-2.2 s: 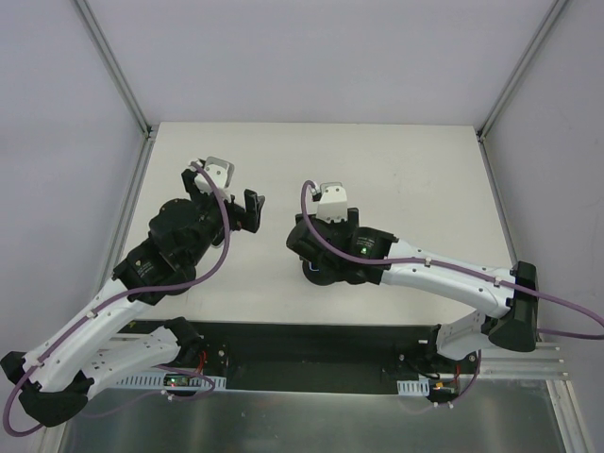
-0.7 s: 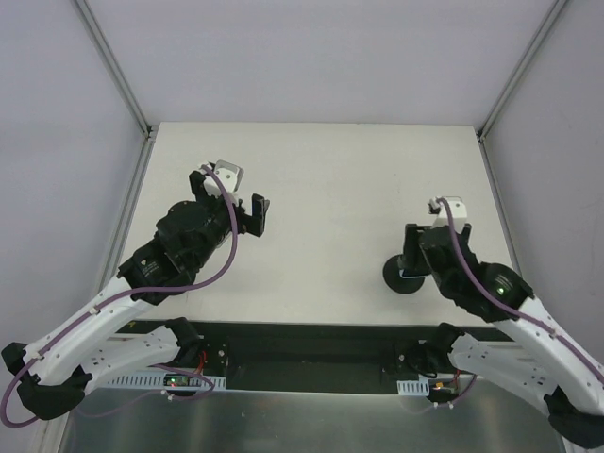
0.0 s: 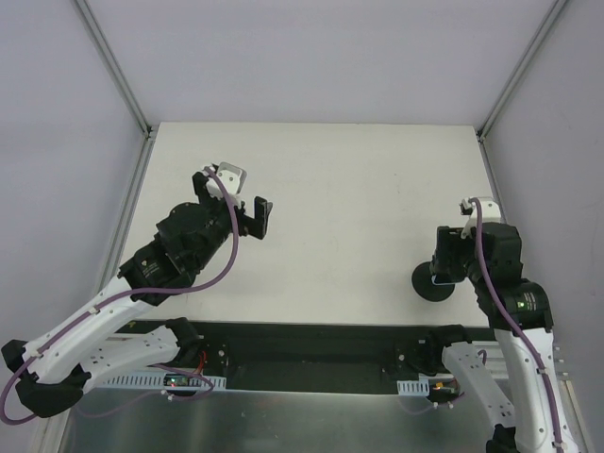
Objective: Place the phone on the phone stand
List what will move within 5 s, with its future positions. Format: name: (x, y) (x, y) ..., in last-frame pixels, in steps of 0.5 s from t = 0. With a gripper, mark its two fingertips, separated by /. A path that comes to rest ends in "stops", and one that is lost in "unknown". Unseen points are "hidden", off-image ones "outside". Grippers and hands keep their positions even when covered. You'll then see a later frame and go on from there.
light blue phone: (457, 265) (457, 265) (461, 266) (468, 265) (473, 265) stops
black round-base phone stand: (442, 274) (442, 274) (445, 275) (451, 274) stops
robot's left gripper: (233, 185)/(271, 202) (238, 187)/(276, 206) (239, 188)/(277, 208) (239, 188)/(276, 208) (241, 190)/(278, 210) (242, 190)/(279, 211) (242, 191)/(279, 210) (225, 196)/(264, 207) (160, 237)/(198, 222) (159, 260)/(185, 231) (167, 251)/(176, 229)
robot's right gripper: (439, 251)/(473, 250) (441, 252)/(474, 251) (445, 252)/(479, 253) (451, 252)/(485, 254) (454, 250)/(488, 252) (462, 246)/(506, 251) (418, 182)/(459, 178) (301, 189)/(332, 183) (274, 216)/(304, 201) (299, 210)/(332, 195) (305, 210)/(338, 194)

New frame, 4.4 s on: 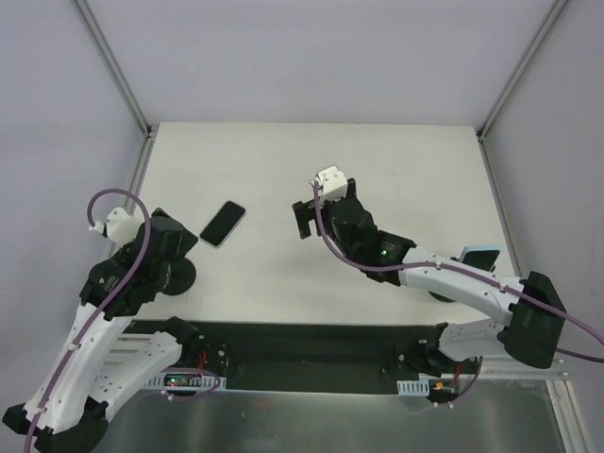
black round-base phone stand: (171, 264) (171, 264) (173, 264) (216, 246) (274, 244) (299, 254) (305, 255) (306, 261) stops
robot's left gripper: (158, 260)/(186, 232) (167, 252)/(177, 228) (168, 245)/(172, 236) (181, 218)/(188, 213) (273, 219)/(277, 223) (304, 222)/(305, 227) (297, 216)/(307, 230) (239, 190)/(266, 202) (191, 204)/(213, 184) (200, 219)/(221, 199) (216, 237)/(240, 219)
robot's right gripper: (297, 210)/(330, 195) (304, 211)/(338, 195) (305, 210)/(338, 194) (305, 211)/(338, 195) (315, 217)/(349, 200) (313, 214)/(347, 197) (313, 213)/(347, 197) (314, 214)/(347, 197) (320, 213)/(354, 197) stops

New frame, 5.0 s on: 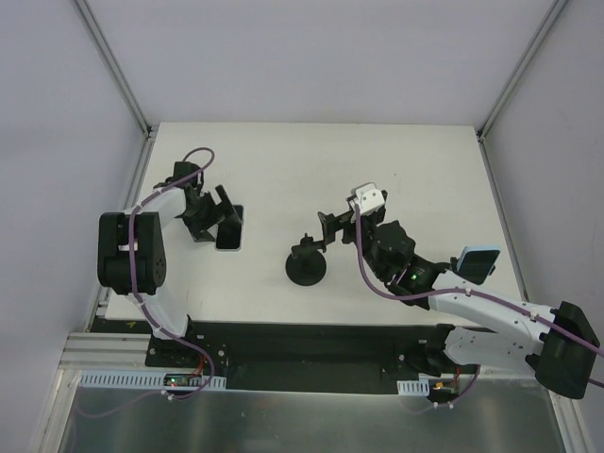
black phone: (229, 227) (231, 228) (231, 228) (231, 228) (231, 228) (228, 226) (218, 209) (238, 191) (271, 191) (293, 195) (302, 195)
robot's left gripper: (217, 237)/(241, 220) (215, 235)/(245, 227) (215, 232)/(244, 226) (218, 231)/(243, 227) (219, 230)/(243, 227) (217, 230)/(240, 226) (207, 210)/(231, 203) (223, 188)/(244, 179) (267, 193)/(290, 190) (283, 202)/(307, 198) (293, 198)/(316, 194)
robot's right gripper: (319, 212)/(353, 196) (320, 211)/(354, 196) (320, 211)/(354, 196) (320, 211)/(353, 196) (319, 212)/(352, 197) (318, 213)/(351, 198) (319, 211)/(352, 199) (309, 216)/(340, 199) (285, 239)/(311, 212) (291, 224)/(315, 207) (294, 219)/(303, 213)

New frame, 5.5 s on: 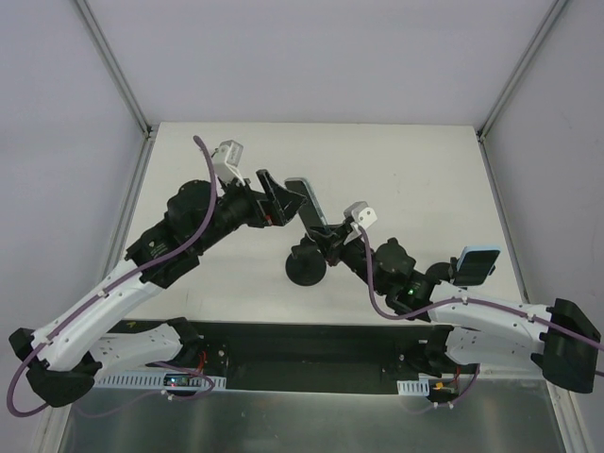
black phone: (308, 208) (325, 204) (331, 206) (319, 218) (315, 226) (313, 228) (294, 225) (266, 226) (243, 254) (245, 266) (251, 267)
robot's left gripper: (277, 196)/(306, 197) (270, 194)/(295, 196) (311, 200)/(323, 210) (322, 203)/(324, 218) (323, 214)/(321, 219) (326, 218)/(326, 220) (306, 211)/(307, 213) (271, 205)/(273, 206) (245, 242)/(247, 244) (257, 250)/(258, 252) (264, 251)/(266, 253)
robot's right gripper: (309, 228)/(311, 226) (321, 224)/(323, 222) (327, 225)/(329, 223) (319, 236)/(321, 234) (310, 246)/(312, 243) (308, 248)/(309, 245) (301, 240)/(318, 215) (317, 209)/(352, 197) (315, 246)/(346, 231) (318, 254)/(334, 247) (316, 253)/(326, 248)

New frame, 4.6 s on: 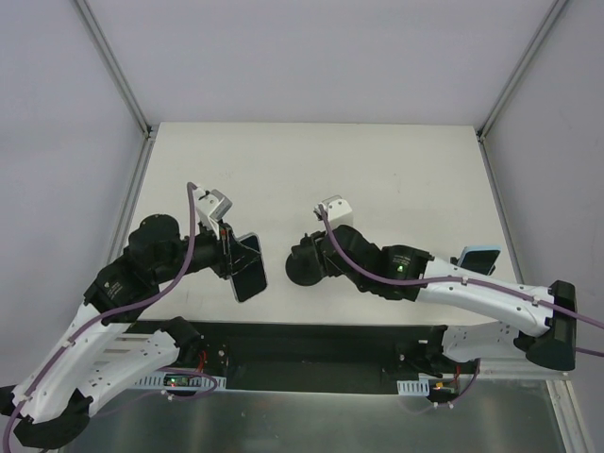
black round-base phone stand: (306, 261) (306, 261) (305, 262) (302, 265) (301, 267) (301, 269) (300, 271) (302, 267) (311, 276) (317, 284) (296, 257)
black phone: (247, 268) (252, 268) (258, 269) (279, 264) (312, 259) (326, 258) (324, 260) (310, 255) (314, 244) (316, 253) (301, 238)
robot's left gripper: (260, 251)/(261, 252) (264, 251)/(266, 253) (271, 254)/(272, 256) (294, 255)/(294, 257) (330, 258)/(329, 261) (342, 256)/(341, 259) (340, 260)/(339, 263) (319, 242)/(321, 245) (315, 228)/(317, 229) (320, 235)/(322, 237) (303, 218)/(306, 220)
robot's right gripper: (318, 254)/(332, 247) (317, 250)/(326, 246) (321, 248)/(328, 245) (322, 246)/(323, 245) (323, 243)/(323, 243) (322, 245)/(322, 244) (324, 245)/(324, 245) (323, 243)/(324, 243) (331, 241)/(332, 241) (336, 248)/(337, 248) (292, 301)/(311, 281)

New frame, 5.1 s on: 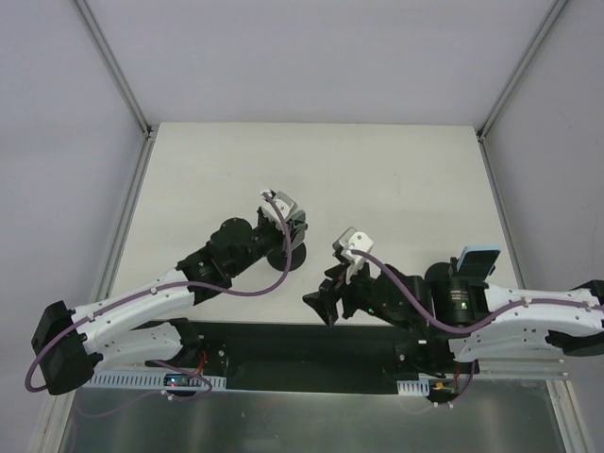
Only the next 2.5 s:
black round-base phone stand: (288, 245) (302, 277) (350, 271) (400, 270) stops
black phone: (295, 231) (302, 267) (358, 259) (413, 258) hidden hidden
robot's left gripper: (302, 220)/(304, 222) (315, 259)/(316, 263) (374, 243)/(374, 246) (430, 255)/(430, 258) (435, 241)/(439, 268) (336, 217)/(355, 251)
robot's right gripper: (305, 294)/(326, 271) (332, 283)/(347, 258) (380, 271)/(396, 243) (398, 275)/(413, 247) (407, 274)/(423, 248) (391, 268)/(410, 243)

